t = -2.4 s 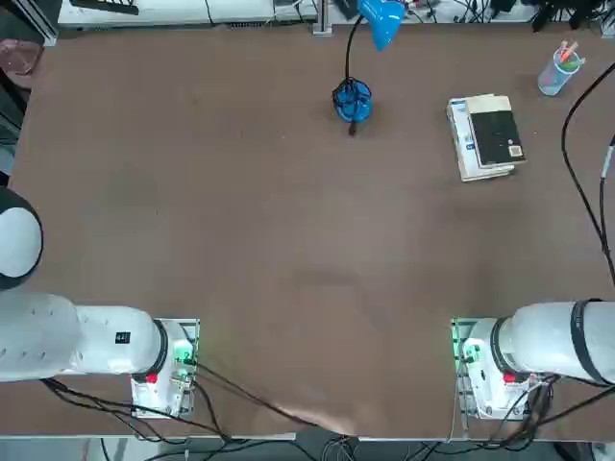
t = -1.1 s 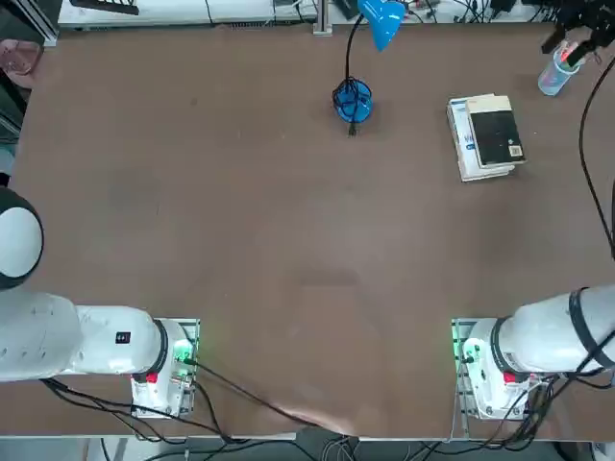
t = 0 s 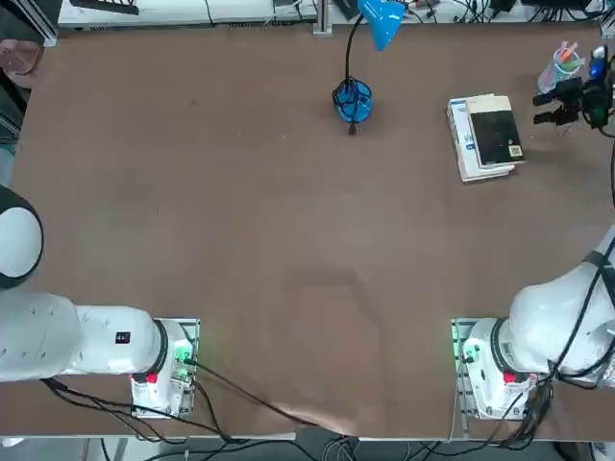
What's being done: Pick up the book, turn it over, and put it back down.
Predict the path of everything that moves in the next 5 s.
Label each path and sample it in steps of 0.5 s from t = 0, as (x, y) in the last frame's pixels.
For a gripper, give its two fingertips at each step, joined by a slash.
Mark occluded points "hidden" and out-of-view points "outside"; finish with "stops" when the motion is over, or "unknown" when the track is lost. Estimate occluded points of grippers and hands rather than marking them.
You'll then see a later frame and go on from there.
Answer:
black and cream book: (495, 132) (495, 132) (495, 132) (495, 132) (495, 132) (495, 132) (494, 131) (492, 131) (503, 119) (526, 97) (529, 78)
right gripper: (534, 101)/(534, 120) (529, 109)/(525, 125) (527, 116)/(522, 133) (522, 116)/(519, 134) (518, 116)/(516, 134) (514, 116)/(513, 135) (512, 120)/(512, 134) (510, 124)/(511, 130) (524, 104)/(526, 109) (545, 73)/(547, 78) (543, 58)/(543, 62)

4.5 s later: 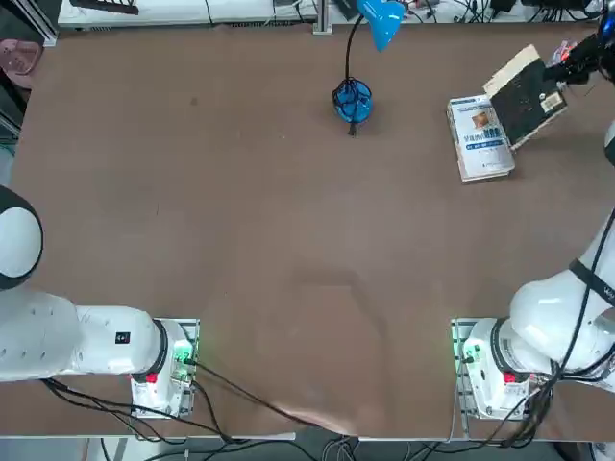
black and cream book: (526, 97) (529, 78) (533, 59) (535, 49) hidden (500, 89) (496, 97) (491, 107) (487, 116) (485, 120) (485, 123)
right gripper: (545, 73)/(547, 78) (543, 58)/(543, 62) (542, 43)/(540, 46) (531, 41)/(528, 42) (510, 53)/(508, 49) (493, 84)/(492, 79) (485, 100)/(484, 96) (480, 110)/(479, 105) (475, 119)/(474, 114) (474, 124)/(473, 119) (474, 127)/(473, 122)

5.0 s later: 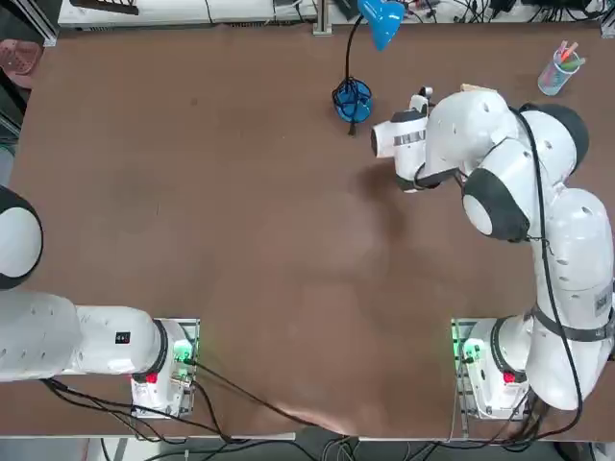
right gripper: (474, 127)/(473, 122) (474, 128)/(473, 123) (473, 131)/(472, 126) (472, 135)/(472, 122) (472, 138)/(472, 119) (471, 138)/(471, 117) (475, 125)/(475, 105) (476, 126)/(476, 108) (479, 126)/(479, 108) (482, 125)/(482, 108) (486, 117)/(484, 99)

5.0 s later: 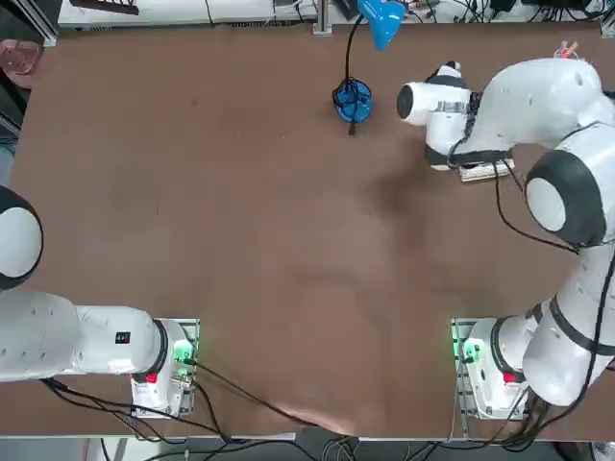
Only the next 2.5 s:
right gripper: (486, 117)/(484, 99) (490, 92)/(485, 77) (478, 69)/(471, 57) (499, 42)/(513, 33) (520, 27)/(551, 23) (530, 26)/(567, 24)

